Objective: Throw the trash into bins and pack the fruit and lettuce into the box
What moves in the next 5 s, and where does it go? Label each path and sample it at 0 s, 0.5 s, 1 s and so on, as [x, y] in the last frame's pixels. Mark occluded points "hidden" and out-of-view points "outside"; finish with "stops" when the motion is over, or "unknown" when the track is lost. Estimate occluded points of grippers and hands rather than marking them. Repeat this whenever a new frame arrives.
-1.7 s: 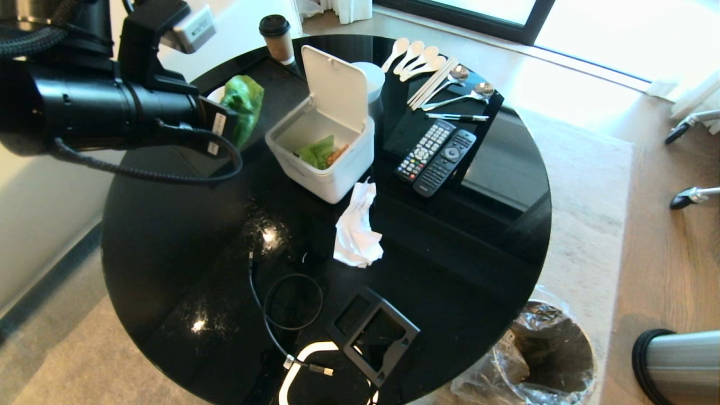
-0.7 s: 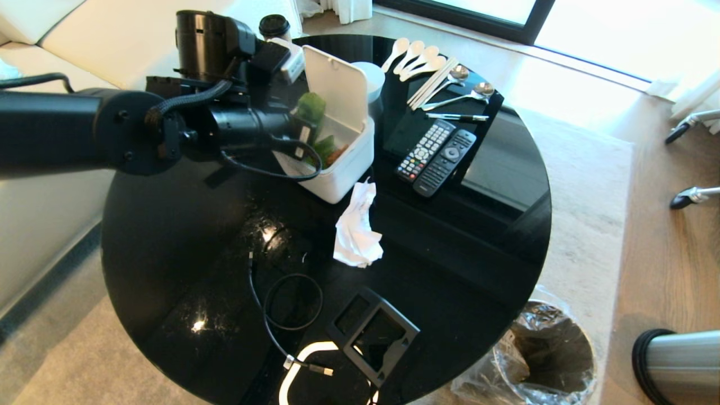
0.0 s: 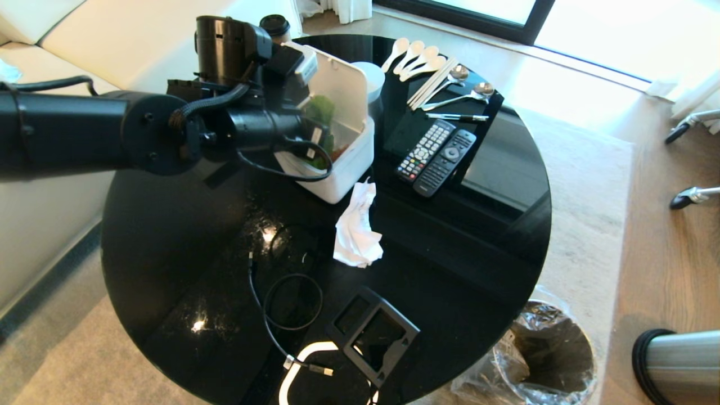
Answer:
green lettuce leaf: [317, 121] [320, 143] [321, 150] stops
robot's left gripper: [310, 136] [314, 133] [311, 143] [287, 176] [267, 176] [261, 163] [265, 58] [316, 29] [337, 57] [336, 65] [331, 73]

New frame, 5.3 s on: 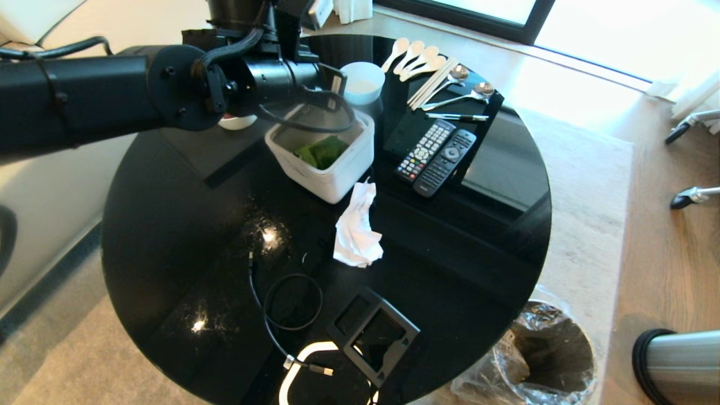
white hinged box lid: [325, 102] [321, 109] [318, 117] [319, 125] [321, 132] stops
robot's left gripper: [328, 83] [319, 96] [309, 108] [309, 124] [306, 139] [304, 149] [302, 149] [292, 124] [254, 111] [186, 156] [141, 271]

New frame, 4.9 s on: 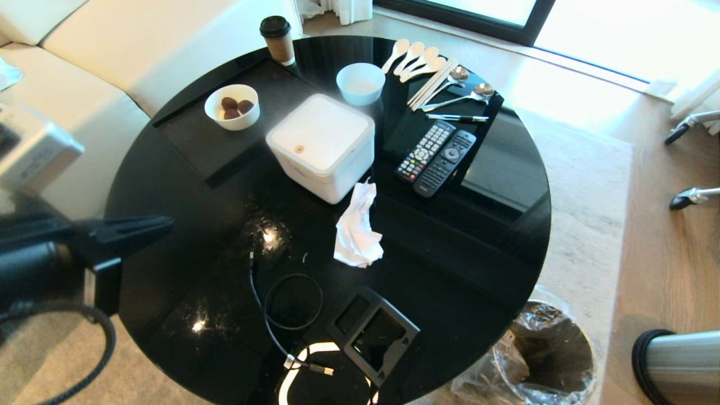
white hinged box lid: [321, 132] [321, 132] [321, 132] [321, 132] [321, 132] [321, 132] [315, 133] [343, 133] [387, 133] [399, 134] [399, 134]
crumpled white paper: [358, 227] [358, 227] [358, 227] [358, 227] [358, 227] [358, 227] [353, 227] [382, 227] [426, 227] [439, 227] [439, 227]
robot's left gripper: [151, 231] [89, 384] outside outside stops

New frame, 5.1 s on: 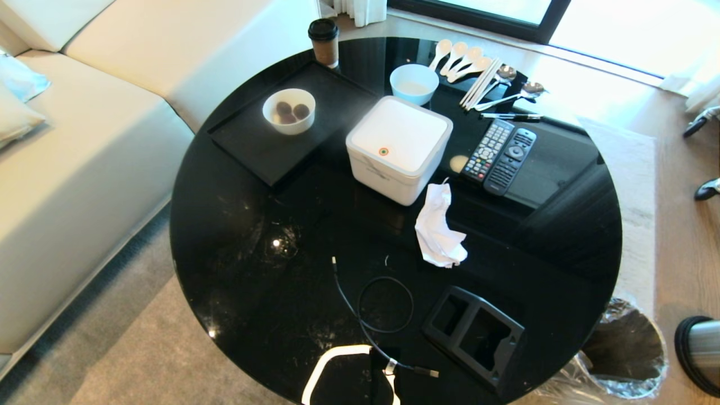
robot's right gripper: outside outside outside outside [601, 228] [524, 243] [468, 228] [452, 224] [438, 218] [429, 214] [432, 214]

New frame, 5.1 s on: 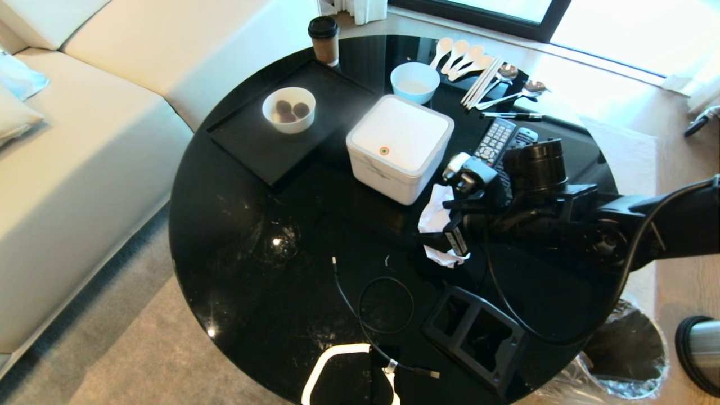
crumpled white paper: [442, 228] [445, 237] [444, 243] [441, 250] [438, 256] stops
robot's right gripper: [433, 215] [438, 228] [439, 235] [438, 235] [436, 234] [436, 222] [449, 218] [471, 231] [471, 235] [456, 255] [437, 250]

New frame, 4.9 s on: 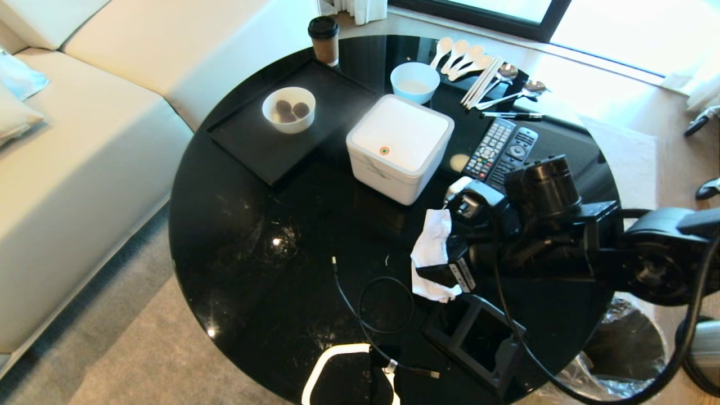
crumpled white paper: [435, 258] [435, 257] [433, 257] [431, 257] [428, 255] [428, 251] [448, 235] [521, 215] [600, 227] [661, 289] [714, 343]
robot's right gripper: [439, 252] [429, 249] [428, 252] [428, 254] [428, 254] [429, 252] [444, 232] [509, 202] [625, 202] outside outside

